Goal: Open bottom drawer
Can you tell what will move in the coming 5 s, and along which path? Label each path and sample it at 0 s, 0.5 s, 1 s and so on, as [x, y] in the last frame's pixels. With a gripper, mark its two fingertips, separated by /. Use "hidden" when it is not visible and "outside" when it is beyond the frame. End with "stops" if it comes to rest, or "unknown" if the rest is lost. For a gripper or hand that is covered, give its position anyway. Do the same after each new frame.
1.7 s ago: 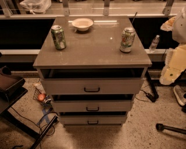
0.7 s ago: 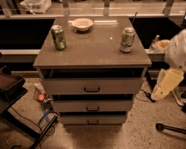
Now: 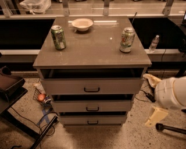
white gripper with yellow fingers: [144, 75]/[146, 125] [139, 80]/[139, 126] [134, 85]/[132, 128] [129, 91]/[122, 128] [128, 94]/[116, 126] [128, 96]/[114, 125] [127, 103]/[115, 132] [125, 111]/[113, 138] [122, 112]/[111, 139] [117, 114]/[107, 140] [112, 116]/[104, 140]

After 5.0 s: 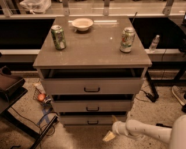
grey drawer with black handle: [93, 119] [93, 119] [93, 119] [93, 120] [92, 122] [92, 122] [93, 123] [93, 124] [92, 125] stops
white gripper with yellow fingers: [112, 116]/[104, 140] [111, 114]/[102, 136] [108, 113]/[101, 130] [105, 115]/[102, 125] [104, 120]/[103, 125] [104, 120]/[103, 125] [105, 122]/[104, 127] [105, 124]/[105, 130] [105, 126]/[105, 132] [106, 127]/[105, 133] [106, 128]/[106, 134]

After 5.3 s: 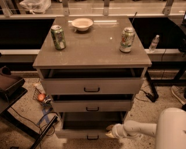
grey drawer with black handle: [92, 126] [92, 126] [92, 126] [92, 127] [92, 129] [92, 131] [92, 132] stops
white gripper with yellow fingers: [107, 128]/[106, 134] [108, 125]/[105, 138] [110, 122]/[104, 142] [111, 123]/[104, 145] [112, 130]/[107, 144] [113, 135]/[108, 144] [111, 138]/[108, 147] [112, 137]/[108, 147] [113, 136]/[108, 148] [113, 133]/[108, 148] [113, 128]/[108, 146]

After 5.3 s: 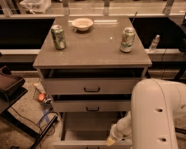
white gripper with yellow fingers: [112, 125]/[107, 145] [110, 125]/[107, 136] [108, 126]/[106, 128] [112, 123]/[111, 125] [110, 123]/[109, 125] [109, 125]/[108, 127] [110, 130]/[110, 132] [112, 137]/[112, 139] [113, 140]/[112, 143] [113, 139]/[112, 143] [115, 134]/[111, 145]

